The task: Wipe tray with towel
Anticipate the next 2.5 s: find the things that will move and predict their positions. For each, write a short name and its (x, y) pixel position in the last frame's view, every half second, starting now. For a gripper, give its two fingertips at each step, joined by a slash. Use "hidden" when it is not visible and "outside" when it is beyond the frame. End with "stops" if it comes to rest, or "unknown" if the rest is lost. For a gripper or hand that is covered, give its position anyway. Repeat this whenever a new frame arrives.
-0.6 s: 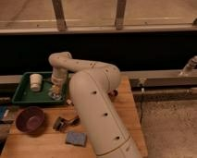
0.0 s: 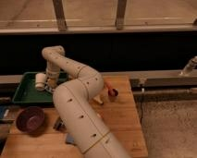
gray patterned towel: (51, 88) (47, 92) (53, 94) (52, 90) (50, 89) (48, 92)
white paper cup: (41, 81) (34, 82) (34, 82) (39, 82) stops
robot's right gripper: (52, 88)/(53, 87) (48, 92)/(49, 92) (55, 96)/(55, 95) (51, 90)/(51, 89) (51, 88)/(51, 87) (47, 93)/(48, 92)

